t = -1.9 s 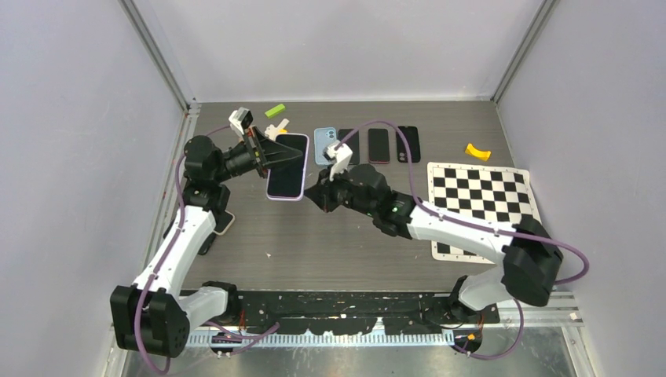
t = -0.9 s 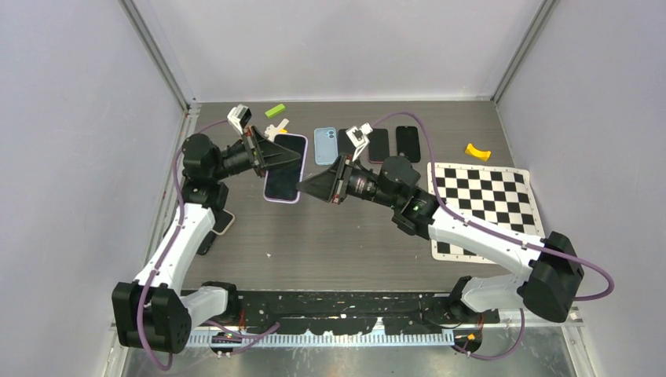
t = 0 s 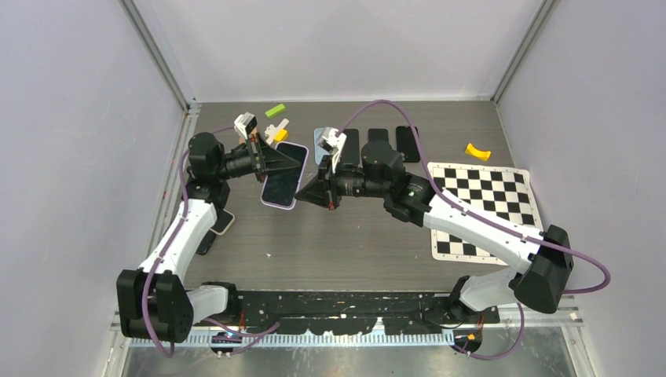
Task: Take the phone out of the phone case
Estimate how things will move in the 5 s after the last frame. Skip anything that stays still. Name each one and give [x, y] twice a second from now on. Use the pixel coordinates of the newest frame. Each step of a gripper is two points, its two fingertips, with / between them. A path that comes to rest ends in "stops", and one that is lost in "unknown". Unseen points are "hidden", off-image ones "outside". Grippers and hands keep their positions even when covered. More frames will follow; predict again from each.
lavender phone case: [284, 175] [287, 172] [286, 167] [286, 166] [283, 166] [283, 166] [283, 166] [281, 165] [280, 163] [281, 163] [292, 161]
black phone with purple edge: [284, 175] [287, 172] [286, 166] [286, 165] [283, 165] [283, 165] [283, 165] [281, 164] [280, 163] [281, 163] [292, 160]
plain black phone: [206, 237] [206, 237] [189, 236] stops
robot's left gripper: [301, 165]/[301, 163] [302, 161]/[301, 158] [296, 153]/[295, 151] [294, 154]/[292, 151] [292, 154]/[291, 151] [292, 155]/[291, 152] [292, 155]/[290, 152] [287, 154]/[286, 151] [286, 150]/[285, 147] [289, 149]/[288, 147] [294, 168]/[296, 160]
robot's right gripper: [296, 197]/[296, 196] [300, 192]/[309, 182] [297, 196]/[300, 194] [288, 188]/[290, 187] [287, 185]/[289, 184] [288, 180]/[288, 180] [285, 183]/[287, 182] [286, 178]/[289, 180] [288, 168]/[292, 174] [289, 170]/[291, 173] [301, 181]/[301, 181]

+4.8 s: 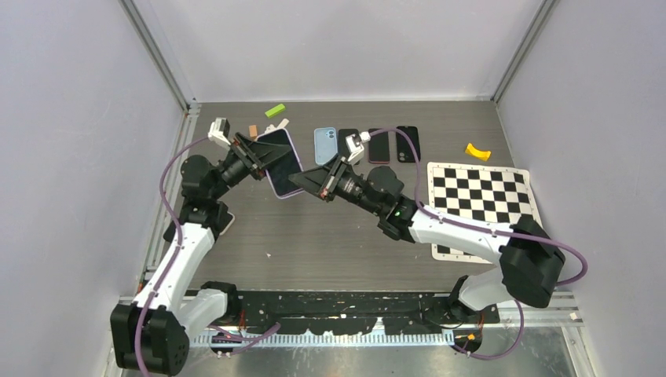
lavender phone case: [281, 162] [307, 158] [317, 148] [316, 141] [310, 136] [309, 135] [311, 133] [305, 143] [293, 162] [287, 183] [282, 189]
black phone with purple edge: [281, 162] [307, 157] [317, 148] [316, 140] [310, 135] [309, 133] [311, 131] [311, 140] [317, 157] [321, 184] [304, 182]
plain black phone: [185, 235] hidden hidden [185, 235] [185, 235] [190, 236] [204, 237] stops
robot's left gripper: [291, 150]/[291, 146] [292, 177]/[297, 173] [294, 184]/[298, 183] [296, 172]/[300, 172] [297, 164]/[302, 163] [297, 161]/[301, 160] [302, 156]/[303, 153] [303, 156]/[304, 156] [282, 177]/[283, 176] [280, 196]/[281, 195] [273, 200]/[277, 197]
robot's right gripper: [292, 176]/[293, 176] [315, 171]/[316, 172] [324, 162]/[324, 163] [322, 151]/[322, 153] [317, 146]/[316, 148] [316, 146]/[315, 148] [316, 143]/[315, 145] [314, 149]/[314, 151] [325, 167]/[326, 168] [324, 196]/[326, 197] [308, 192]/[309, 193]

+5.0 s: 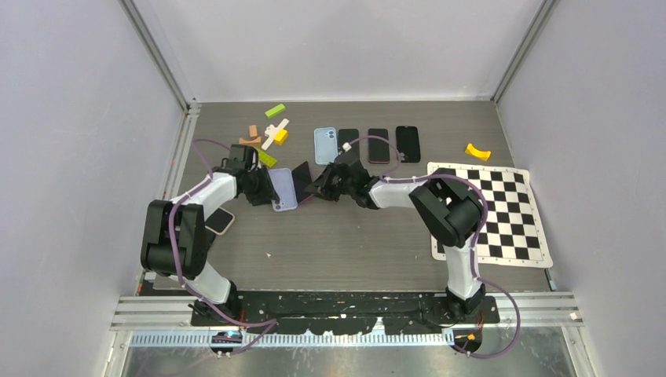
phone in cream case: [216, 219] [216, 219] [216, 219] [217, 218] [220, 213] [230, 202] [231, 203] [237, 207] [252, 220] [264, 230] [272, 241]
plain black phone: [206, 237] [206, 237] [206, 237] [205, 235] [201, 232] [191, 233] stops
robot's left gripper: [271, 201]/[278, 198] [248, 196]/[273, 184] [218, 210]/[244, 194] [207, 232]/[228, 211] [213, 221]/[226, 206] [217, 213]/[235, 193] [220, 211]/[244, 196] [224, 208]/[242, 197] [248, 226]/[266, 213] [254, 234]/[271, 220] [261, 229]/[269, 223]
robot's right gripper: [306, 192]/[308, 193] [299, 194]/[313, 202] [311, 197]/[332, 201] [315, 215]/[336, 217] [315, 214]/[336, 216] [315, 214]/[336, 216] [317, 214]/[337, 216] [317, 213]/[337, 216] [301, 221]/[318, 224] [266, 242]/[283, 241] [268, 236]/[286, 239]

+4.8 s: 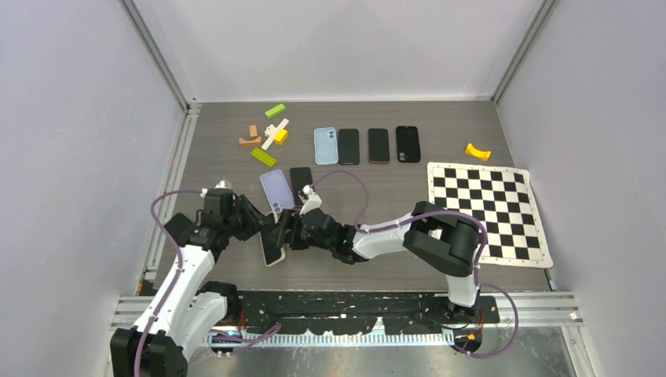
phone in cream case: [272, 241] [273, 241] [268, 240] [270, 237] [271, 237] [279, 224] [292, 202] [315, 179] [302, 187] [297, 185] [295, 172]
robot's left gripper: [262, 225]/[269, 220] [258, 230]/[268, 222] [252, 247]/[264, 237] [261, 244]/[265, 240] [260, 243]/[264, 239] [252, 245]/[268, 231] [246, 203]/[269, 190] [289, 176]/[300, 171] [300, 173]/[302, 172] [301, 173]/[301, 172] [298, 158]/[298, 158]
robot's right gripper: [264, 238]/[281, 238] [274, 240]/[287, 241] [271, 241]/[281, 242] [273, 237]/[281, 238] [272, 240]/[278, 241] [265, 254]/[268, 254] [292, 211]/[294, 212] [316, 192]/[317, 193] [304, 200]/[304, 200] [299, 197]/[299, 197] [299, 194]/[305, 193]

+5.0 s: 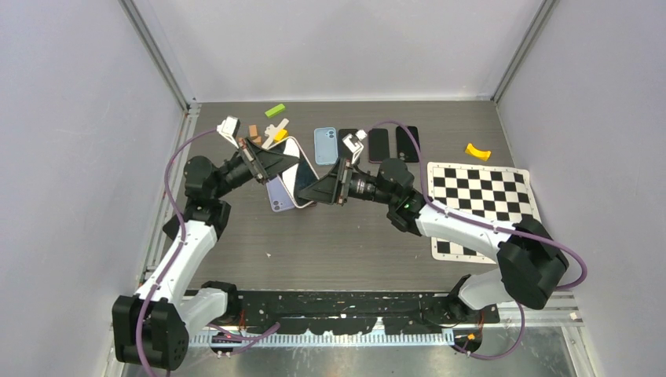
phone in cream case: [295, 172] [292, 163] [292, 163] [292, 161] [291, 163] [290, 167] [288, 171] [285, 175] [282, 178] stops
robot's right gripper: [299, 194]/[305, 193] [302, 188]/[304, 189] [297, 192]/[298, 192] [296, 193]/[299, 191] [293, 193]/[297, 189] [295, 219]/[297, 217] [304, 217]/[320, 201] [305, 200]/[310, 197] [298, 200]/[302, 198] [297, 204]/[298, 203] [292, 213]/[293, 210]

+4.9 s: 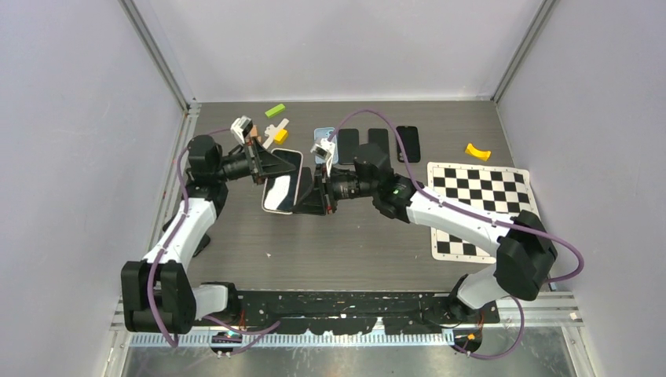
phone in cream case: [282, 181] [284, 179] [285, 176] [286, 175] [283, 175] [279, 173] [275, 170] [274, 167] [272, 163] stops
robot's left gripper: [296, 168]/[296, 166] [301, 167]/[301, 165] [300, 163]/[300, 161] [299, 162]/[299, 160] [296, 160]/[296, 158] [293, 163]/[292, 160] [288, 158]/[288, 155] [283, 153]/[283, 151] [279, 149]/[279, 146] [276, 147]/[276, 143] [275, 145]/[275, 142]
robot's right gripper: [293, 212]/[294, 209] [290, 226]/[290, 225] [297, 217]/[305, 207] [296, 200]/[299, 199] [293, 198]/[295, 197] [288, 204]/[290, 201] [289, 197]/[292, 194] [290, 191]/[292, 189] [290, 186]/[291, 185] [292, 180]/[293, 179] [295, 177]/[295, 177]

